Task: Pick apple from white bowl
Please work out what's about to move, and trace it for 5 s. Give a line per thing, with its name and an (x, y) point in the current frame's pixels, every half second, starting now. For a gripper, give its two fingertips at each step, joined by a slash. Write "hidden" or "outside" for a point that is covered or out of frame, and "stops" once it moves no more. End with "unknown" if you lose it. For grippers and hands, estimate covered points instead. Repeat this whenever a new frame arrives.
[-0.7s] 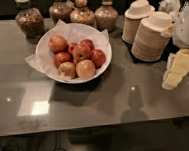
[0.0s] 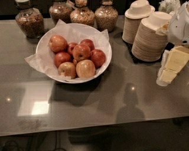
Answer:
robot gripper with yellow fingers: (162, 84)/(157, 32) (152, 79)/(150, 29) (143, 74)/(142, 26) (113, 58)/(112, 8) (92, 56)/(91, 7) (75, 60)/(75, 13) (58, 64)/(58, 20) (48, 61)/(50, 21) (49, 60)/(52, 19) (51, 58)/(55, 21) (51, 55)/(57, 24)

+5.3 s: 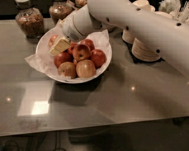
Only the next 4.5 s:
red-yellow apple: (58, 44) (58, 44) (58, 44) (58, 43) (57, 44) (56, 44) (55, 45) (47, 33) (51, 19) (63, 21)
robot gripper with yellow fingers: (52, 54)/(58, 25) (52, 56)/(59, 27) (51, 57)/(58, 29) (49, 58)/(57, 31) (49, 55)/(57, 34) (50, 53)/(56, 36) (48, 53)/(54, 36) (42, 41)/(48, 23) (46, 29)/(52, 9) (59, 30)/(64, 8)

